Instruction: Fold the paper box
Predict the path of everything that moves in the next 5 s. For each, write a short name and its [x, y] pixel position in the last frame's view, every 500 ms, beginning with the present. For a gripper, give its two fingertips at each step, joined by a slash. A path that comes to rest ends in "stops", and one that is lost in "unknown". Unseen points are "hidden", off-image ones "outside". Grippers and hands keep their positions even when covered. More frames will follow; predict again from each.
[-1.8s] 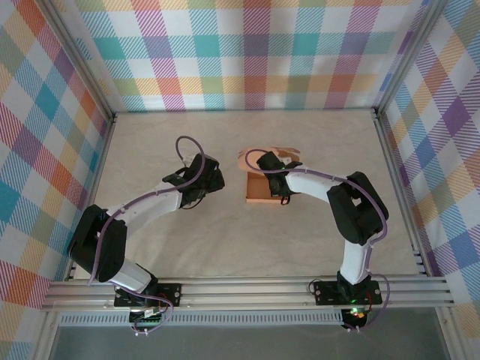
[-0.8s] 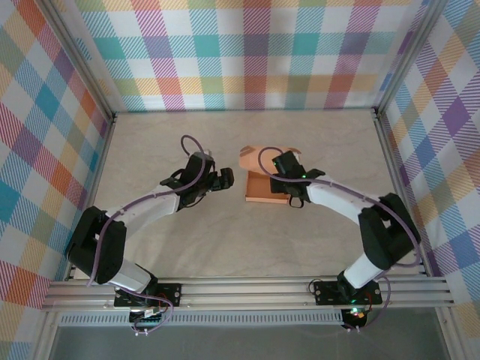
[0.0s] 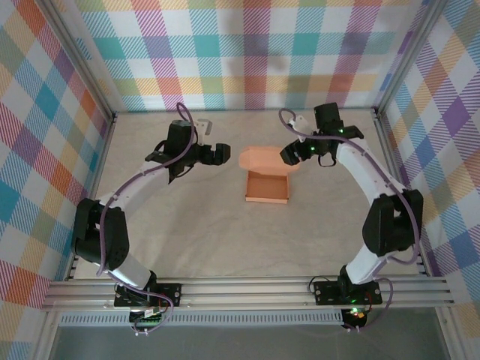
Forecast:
orange paper box: [269, 173] [269, 173] [269, 173] [268, 170] [264, 172] [259, 177] [255, 181] [255, 180] [256, 171] [258, 165] [260, 170]
robot's left gripper: [204, 146]/[227, 149] [204, 152]/[226, 155] [203, 154]/[225, 157] [203, 155]/[225, 157] [221, 150]/[234, 160] [229, 161]/[232, 165] [230, 167]/[232, 169] [230, 168]/[230, 169] [234, 159]/[234, 160] [239, 151]/[239, 151] [244, 158]/[244, 158]
robot's right gripper: [284, 155]/[298, 145] [291, 157]/[298, 148] [295, 159]/[297, 154] [295, 157]/[295, 157] [287, 161]/[287, 161] [281, 164]/[281, 163] [281, 164]/[281, 164] [281, 164]/[281, 164] [282, 156]/[282, 156] [282, 158]/[282, 158] [284, 164]/[284, 164]

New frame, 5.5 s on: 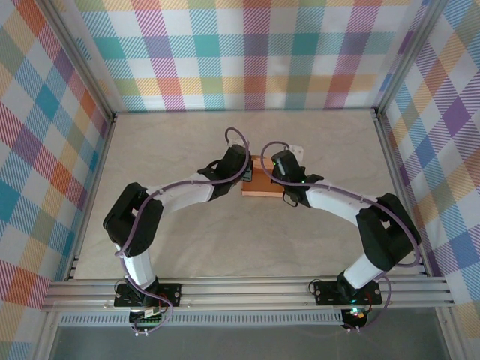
orange paper box: [263, 175] [264, 177] [266, 177] [268, 180] [269, 186] [270, 186] [271, 187] [270, 188] [267, 187] [263, 185] [262, 182]
robot's left gripper: [245, 163]/[245, 163] [245, 168]/[245, 168] [246, 170]/[246, 170] [247, 171]/[247, 171] [245, 181]/[249, 182] [233, 193]/[251, 201] [232, 167]/[255, 173] [241, 182]/[255, 181] [244, 183]/[251, 181] [242, 182]/[246, 180] [239, 182]/[242, 180]
robot's right gripper: [283, 168]/[284, 168] [283, 173]/[283, 173] [276, 172]/[288, 173] [282, 163]/[301, 167] [280, 174]/[296, 181] [280, 179]/[294, 187] [280, 182]/[293, 188] [283, 185]/[291, 189] [284, 185]/[296, 192] [280, 179]/[289, 189] [274, 179]/[281, 189]

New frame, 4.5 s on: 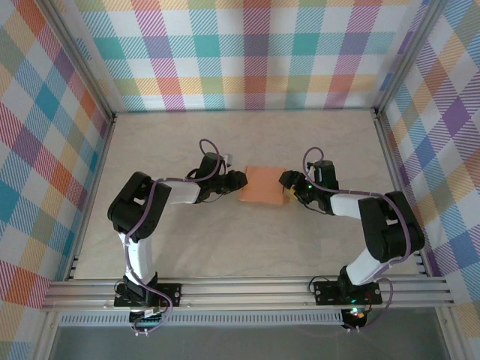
orange paper box: [263, 184] [262, 182] [260, 180] [262, 174] [266, 168] [267, 166] [267, 166] [267, 166] [266, 166] [265, 175] [264, 185]
robot's left gripper: [242, 182]/[246, 180] [239, 182]/[242, 180] [237, 182]/[242, 179] [223, 182]/[239, 178] [224, 169]/[244, 189] [237, 171]/[248, 190] [240, 163]/[250, 176] [243, 166]/[249, 175] [244, 168]/[248, 175] [244, 172]/[248, 179] [244, 175]/[248, 184]
robot's right gripper: [280, 179]/[289, 189] [274, 179]/[281, 189] [271, 176]/[274, 182] [272, 175]/[274, 180] [281, 167]/[283, 173] [281, 165]/[283, 172] [281, 165]/[282, 171] [280, 164]/[282, 171] [281, 164]/[282, 171] [281, 164]/[282, 174] [287, 165]/[294, 177]

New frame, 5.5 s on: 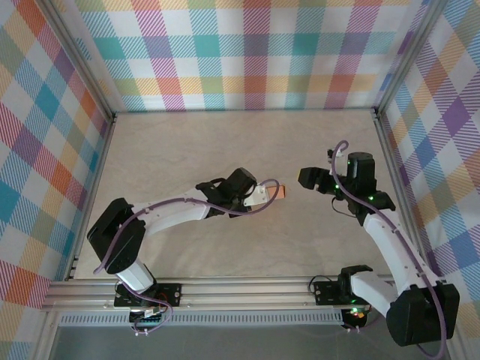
orange paper box: [263, 195] [260, 208] stops
robot's left gripper: [243, 193]/[246, 203] [239, 204]/[241, 214] [238, 207]/[240, 217] [238, 208]/[240, 217] [239, 208]/[241, 218] stops
robot's right gripper: [299, 173]/[314, 176] [285, 194]/[297, 184] [281, 200]/[286, 194] [282, 198]/[282, 198] stops

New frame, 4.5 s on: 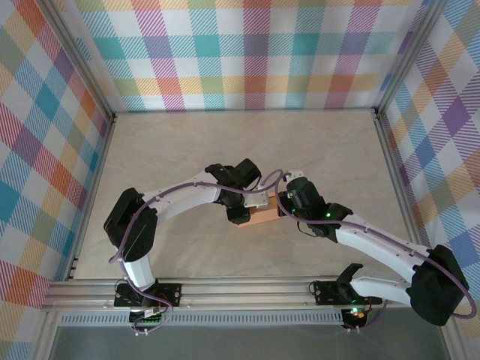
robot's left gripper: [241, 208]/[243, 218] [242, 207]/[244, 217] [241, 203]/[245, 219] [240, 195]/[248, 220] [233, 193]/[244, 212] [234, 193]/[238, 197] [234, 199]/[236, 203] [231, 195]/[235, 200] [231, 192]/[237, 199] [233, 197]/[235, 199] [235, 198]/[235, 198]

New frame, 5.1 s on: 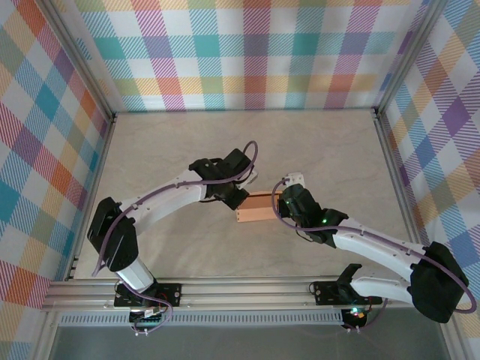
orange paper box: [259, 206] [261, 205] [262, 205] [263, 205] [263, 205] [265, 205] [265, 207] [264, 206] [263, 199] [261, 194] [259, 191]
robot's left gripper: [236, 197]/[236, 197] [239, 196]/[239, 196] [241, 192]/[241, 192] [243, 191]/[243, 191] [244, 190]/[244, 190] [246, 186]/[246, 186] [244, 192]/[244, 192] [244, 195]/[244, 195] [241, 184]/[241, 184] [238, 179]/[238, 179] [238, 179]/[238, 179]
robot's right gripper: [283, 195]/[283, 195] [285, 194]/[285, 194] [285, 194]/[285, 194] [286, 194]/[286, 194] [286, 195]/[286, 195] [287, 195]/[287, 195] [287, 196]/[287, 196] [287, 196]/[287, 196] [283, 186]/[283, 186] [279, 181]/[279, 181] [272, 181]/[279, 179]

